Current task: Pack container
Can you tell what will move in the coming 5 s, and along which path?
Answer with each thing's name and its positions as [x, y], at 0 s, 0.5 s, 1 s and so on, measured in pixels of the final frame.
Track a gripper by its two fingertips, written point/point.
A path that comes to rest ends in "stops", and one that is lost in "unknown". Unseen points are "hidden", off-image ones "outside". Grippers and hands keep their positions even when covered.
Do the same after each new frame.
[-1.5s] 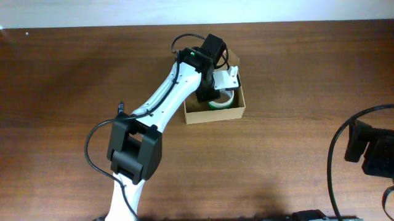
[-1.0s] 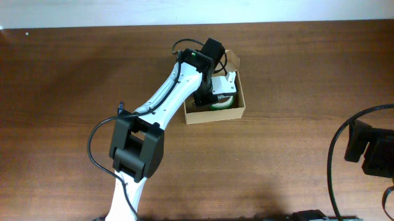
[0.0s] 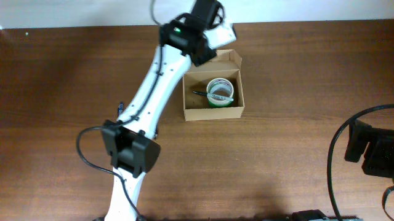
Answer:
blue pen: [120, 121] [120, 121] [120, 121] [120, 121] [120, 121] [120, 121] [119, 121] [119, 120] [128, 88] hidden hidden
robot's left gripper: [202, 43]/[207, 52] [112, 65]/[123, 66] [106, 93]/[121, 90] [116, 125]/[129, 123] [112, 121]/[125, 121] [113, 119]/[125, 119] [117, 121]/[123, 120] [120, 120]/[120, 120] [126, 81]/[126, 81] [171, 72]/[171, 72] [203, 83]/[203, 83]

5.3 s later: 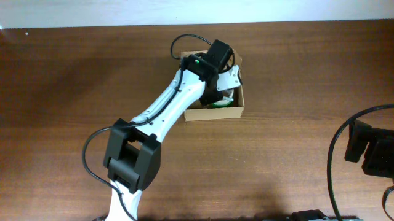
grey marker with black cap: [213, 96] [213, 96] hidden hidden [214, 80] stops
robot's left gripper: [210, 93]/[210, 93] [217, 95]/[217, 95] [214, 84]/[222, 107] [207, 62]/[216, 85] [187, 48]/[203, 68] [136, 76]/[155, 77] [145, 109]/[159, 107] [149, 118]/[162, 114] [147, 123]/[159, 120] [148, 124]/[158, 122] [151, 123]/[151, 123]

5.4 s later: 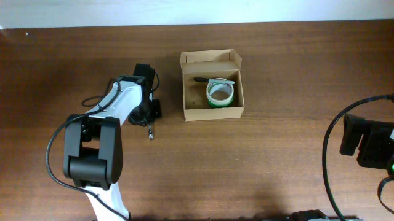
grey marker with black cap: [214, 80] [214, 80] [214, 80] hidden hidden hidden hidden [202, 87] stops
black pen: [149, 122] [143, 85] hidden hidden hidden hidden hidden hidden hidden hidden hidden
robot's left gripper: [150, 123]/[150, 123] [149, 69]/[149, 70] [188, 60]/[189, 60] [215, 85]/[216, 85] [214, 96]/[214, 96] [219, 107]/[219, 107] [214, 82]/[219, 108] [189, 31]/[213, 55] [135, 59]/[165, 56] [135, 67]/[165, 60] [163, 76]/[163, 76]
robot's right gripper: [346, 117]/outside [346, 117]/outside [346, 117]/outside [346, 117]/outside [346, 117]/outside [348, 117]/outside [348, 117]/outside [347, 117]/outside [337, 104]/[390, 108] [318, 86]/[326, 88] [307, 92]/[307, 92]

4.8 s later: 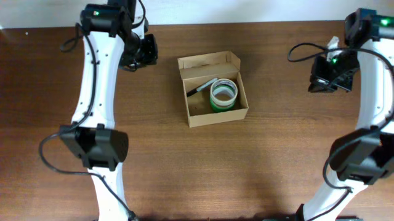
robot's left gripper: [151, 65]/[156, 64] [173, 86]/[173, 86] [175, 81]/[175, 81] [178, 77]/[178, 77] [180, 78]/[180, 78] [183, 75]/[183, 75] [183, 85]/[183, 85] [184, 83]/[184, 83] stops
robot's right gripper: [309, 91]/[309, 91] [305, 95]/[305, 95] [285, 99]/[285, 99] [270, 86]/[270, 86] [264, 65]/[264, 65] [251, 61]/[251, 61] [257, 92]/[257, 92] [249, 108]/[249, 108] [240, 95]/[240, 95] [238, 91]/[238, 91] [235, 89]/[235, 89]

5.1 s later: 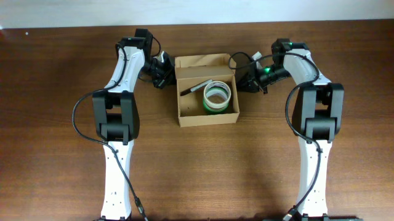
cardboard box with hinged lid: [206, 90] [205, 88] [207, 90] [207, 86] [207, 82] [208, 80] [209, 80] [210, 79] [210, 82] [206, 93] [205, 99]
robot's left gripper: [185, 82]/[185, 82] [186, 81]/[186, 81] [188, 81]/[188, 81] [188, 81]/[188, 81] [188, 77]/[188, 77] [188, 68]/[189, 68] [188, 62]/[192, 58] [191, 52]/[195, 48] [195, 50]/[196, 48] [197, 49]/[197, 49] [199, 50]/[199, 50]
robot's right gripper: [234, 89]/[234, 89] [233, 86]/[233, 86] [232, 77]/[232, 77] [230, 69]/[230, 69] [229, 68]/[229, 68] [230, 72]/[230, 72] [232, 80]/[232, 80] [233, 80]/[233, 80] [234, 70]/[234, 71] [236, 59]/[237, 59] [239, 65]/[239, 65]

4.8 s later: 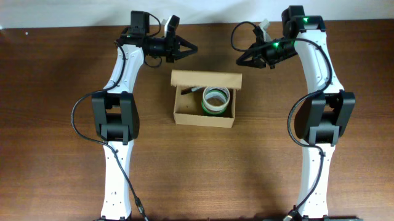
robot's left gripper: [197, 49]/[197, 49] [199, 50]/[199, 50] [185, 68]/[185, 68] [188, 90]/[188, 90] [188, 103]/[188, 103] [193, 104]/[193, 104] [160, 54]/[167, 56] [39, 125]/[63, 121] [36, 189]/[59, 180] [17, 216]/[59, 193] [16, 217]/[58, 193]
robot's right gripper: [238, 63]/[238, 63] [246, 63]/[246, 64] [232, 83]/[232, 83] [222, 90]/[222, 90] [266, 76]/[272, 74] [280, 77]/[291, 73] [330, 109]/[374, 103] [315, 161]/[359, 157] [344, 205]/[391, 214] [356, 215]/outside [355, 214]/outside

